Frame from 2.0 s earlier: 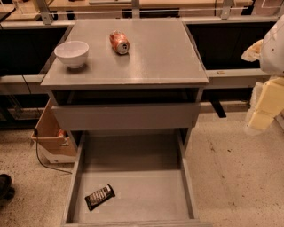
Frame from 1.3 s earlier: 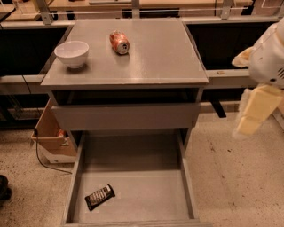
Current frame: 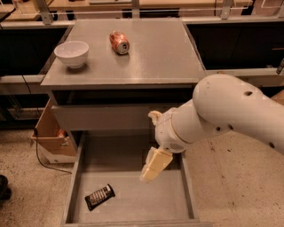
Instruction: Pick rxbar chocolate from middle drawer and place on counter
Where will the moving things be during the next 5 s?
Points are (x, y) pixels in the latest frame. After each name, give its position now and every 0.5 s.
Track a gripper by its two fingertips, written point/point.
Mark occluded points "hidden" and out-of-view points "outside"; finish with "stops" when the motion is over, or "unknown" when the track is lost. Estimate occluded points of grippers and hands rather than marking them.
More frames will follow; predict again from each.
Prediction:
robot gripper with yellow fingers: (145, 180)/(150, 114) (138, 188)/(141, 127) (131, 197)/(133, 139) (123, 203)/(124, 149) (115, 204)/(116, 155) (112, 201)/(114, 155) (107, 203)/(111, 157) (100, 209)/(105, 164) (97, 213)/(103, 169) (96, 215)/(101, 176) (95, 206)/(99, 180)

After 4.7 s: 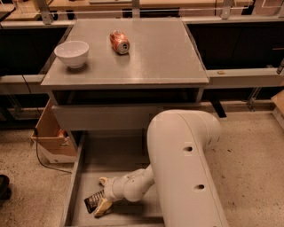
black rxbar chocolate bar: (99, 200) (100, 193) (103, 188) (108, 183) (113, 175) (119, 167) (124, 162) (128, 157) (138, 139) (150, 134) (159, 168)
grey drawer: (132, 186) (131, 180) (131, 178) stops
robot gripper with yellow fingers: (96, 215)/(100, 180) (94, 201)/(99, 181) (96, 193)/(100, 181) (100, 186)/(102, 178) (106, 177)/(107, 171) (112, 168)/(114, 164) (118, 162)/(119, 159) (121, 157)/(122, 154) (132, 137)/(133, 134) (145, 111)/(146, 108) (156, 89)/(157, 86)

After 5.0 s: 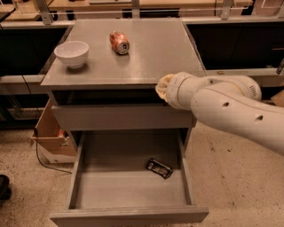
robot gripper with yellow fingers: (156, 89)/(157, 86) (145, 104)/(146, 101) (139, 128)/(140, 125) (142, 141)/(143, 138) (144, 146)/(145, 144) (146, 155)/(153, 145) (146, 178)/(170, 144) (145, 184)/(168, 152) (146, 182)/(166, 155) (148, 178)/(163, 159) (152, 173)/(160, 163)

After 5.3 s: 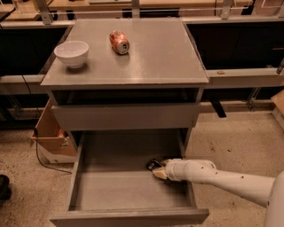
black rxbar chocolate bar: (159, 168) (160, 159) (165, 149) (169, 143) (171, 140) (171, 133) (170, 113) (155, 82) (143, 61) (138, 51) (142, 55)
robot gripper with yellow fingers: (153, 172)/(161, 163) (154, 163)/(161, 153) (159, 154)/(167, 142) (163, 149)/(172, 136) (166, 147)/(174, 133) (166, 141)/(175, 125) (165, 122)/(174, 103) (150, 93)/(160, 71) (140, 72)/(148, 50) (135, 61)/(143, 40) (139, 63)/(146, 46)

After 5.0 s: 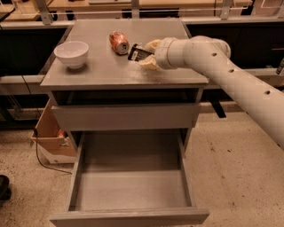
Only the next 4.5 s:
black rxbar chocolate bar: (142, 55) (145, 60) (146, 59) (149, 64) stops
robot gripper with yellow fingers: (139, 63)/(146, 46) (141, 67)/(148, 51) (141, 66)/(149, 50) (141, 68)/(156, 38) (141, 70)/(158, 34) (141, 68)/(153, 40) (144, 64)/(150, 50) (162, 68)/(173, 42) (183, 80)/(207, 28) (188, 89)/(220, 26)

